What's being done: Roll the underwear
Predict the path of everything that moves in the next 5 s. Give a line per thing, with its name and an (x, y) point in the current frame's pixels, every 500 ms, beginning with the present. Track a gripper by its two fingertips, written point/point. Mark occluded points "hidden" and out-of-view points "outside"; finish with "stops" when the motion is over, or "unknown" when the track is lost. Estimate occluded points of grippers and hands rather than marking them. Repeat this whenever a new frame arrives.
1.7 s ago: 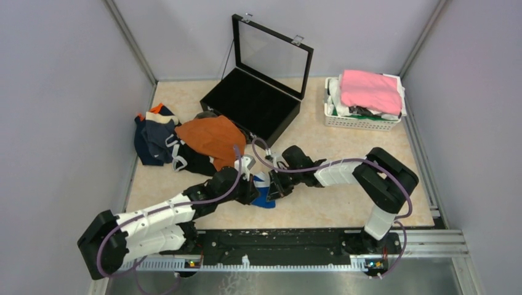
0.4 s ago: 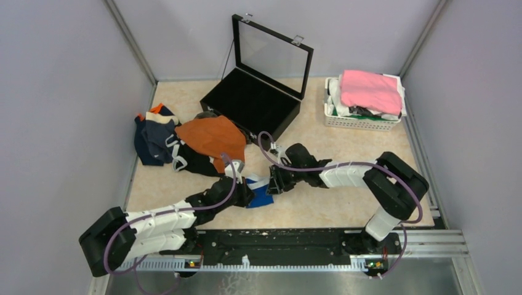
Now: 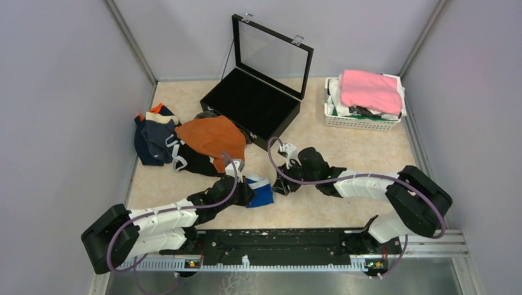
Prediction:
robot's left gripper: (255, 194)/(255, 194) (255, 193)/(255, 193) (255, 192)/(255, 192) (255, 192)/(255, 192) (255, 191)/(255, 191) (262, 188)/(262, 188) (262, 182)/(262, 182) (253, 185)/(253, 185) (253, 183)/(253, 183) (262, 185)/(262, 185) (262, 192)/(262, 192)
robot's right gripper: (271, 188)/(278, 183) (276, 189)/(279, 176) (273, 208)/(271, 195) (269, 201)/(266, 190) (265, 196)/(265, 195) (273, 199)/(273, 198) (273, 205)/(274, 204) (269, 206)/(269, 205) (267, 204)/(267, 203) (268, 201)/(269, 201) (269, 200)/(269, 199)

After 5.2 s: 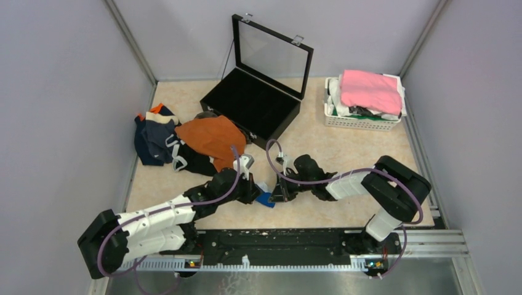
blue underwear with white waistband: (263, 196) (264, 196) (264, 196) (264, 196) (264, 196) (264, 196) (263, 195) (271, 184) (283, 147) (282, 107) (274, 89)
robot's left gripper: (262, 192)/(262, 192) (262, 189)/(262, 189) (262, 189)/(262, 189) (263, 188)/(263, 188) (263, 188)/(263, 188) (263, 188)/(263, 188) (260, 181)/(260, 181) (245, 171)/(245, 171) (239, 182)/(239, 182) (239, 188)/(241, 188) (240, 188)/(242, 188)
robot's right gripper: (269, 200)/(269, 199) (269, 199)/(270, 199) (271, 200)/(281, 194) (264, 191)/(275, 180) (263, 193)/(269, 184) (264, 195)/(266, 191) (265, 193)/(265, 192) (274, 182)/(275, 182) (288, 146)/(288, 145) (284, 105)/(285, 105) (278, 89)/(279, 89)

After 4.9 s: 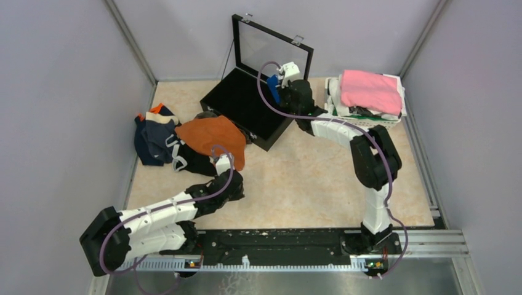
robot's right gripper: (279, 89)/(280, 89) (272, 86)/(273, 86) (270, 91)/(271, 91) (270, 92)/(271, 92) (271, 99)/(272, 99) (272, 99)/(274, 100) (269, 98)/(276, 98) (273, 96)/(284, 95) (263, 90)/(267, 89) (255, 88)/(260, 87) (265, 89)/(269, 89)

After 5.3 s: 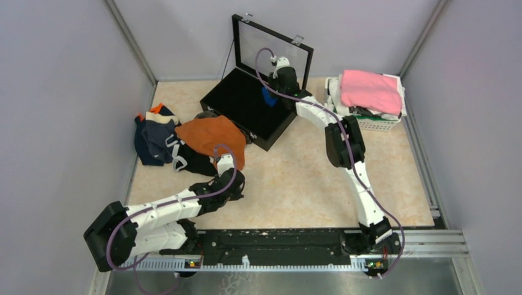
black underwear with white trim: (197, 159) (197, 159) (197, 159) (197, 159) (197, 159) (197, 159) (197, 159) (185, 159) (197, 143) (236, 138) (264, 165)
robot's left gripper: (238, 189)/(240, 189) (239, 185)/(241, 185) (238, 175)/(242, 174) (217, 157)/(235, 153) (200, 156)/(219, 146) (174, 166)/(188, 150) (182, 167)/(184, 164) (166, 144)/(166, 144) (165, 115)/(165, 115) (217, 104)/(217, 104) (276, 131)/(276, 131)
robot's right gripper: (268, 90)/(270, 90) (269, 91)/(272, 91) (280, 89)/(288, 87) (311, 137)/(333, 135) (313, 161)/(334, 162) (308, 167)/(327, 168) (306, 168)/(324, 169) (306, 167)/(323, 167) (307, 164)/(324, 164) (313, 160)/(330, 160) (324, 157)/(343, 159)

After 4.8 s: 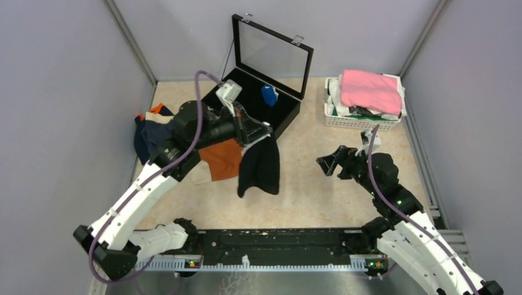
black underwear with white trim: (259, 165) (272, 163) (283, 177) (268, 170) (273, 173) (284, 180) (284, 180) (281, 180) (289, 169) (293, 168) (300, 175)
robot's left gripper: (270, 127)/(270, 127) (275, 144)/(275, 144) (274, 148)/(274, 148) (269, 148)/(269, 148) (288, 179)/(304, 189) (246, 177)/(265, 174) (246, 183)/(263, 178) (252, 178)/(252, 178) (273, 141)/(273, 141) (301, 146)/(301, 146) (294, 144)/(294, 144)
robot's right gripper: (318, 158)/(336, 159) (326, 159)/(346, 161) (327, 159)/(346, 161) (326, 160)/(346, 162) (332, 161)/(352, 164) (321, 166)/(341, 168) (316, 169)/(336, 169) (317, 168)/(336, 168) (323, 165)/(343, 166) (336, 160)/(357, 164) (341, 156)/(362, 160)

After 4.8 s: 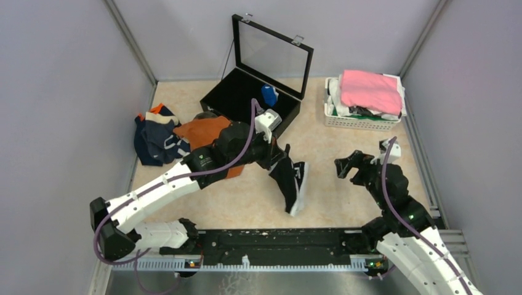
black underwear with white trim: (290, 182) (320, 161) (317, 171) (296, 197) stops
robot's left gripper: (286, 153)/(286, 153) (322, 125)/(322, 125) (292, 149)/(292, 149) (242, 169)/(258, 170) (240, 172)/(257, 172) (245, 172)/(261, 172) (248, 172)/(263, 172) (250, 171)/(263, 171) (250, 169)/(264, 168) (250, 167)/(262, 167) (256, 168)/(257, 168)
robot's right gripper: (337, 159)/(358, 163) (372, 144)/(393, 146) (361, 146)/(382, 150) (326, 160)/(347, 164) (319, 170)/(341, 175) (325, 167)/(343, 171) (325, 174)/(339, 177) (323, 171)/(333, 173) (325, 174)/(338, 177) (327, 176)/(335, 178) (329, 176)/(330, 176)

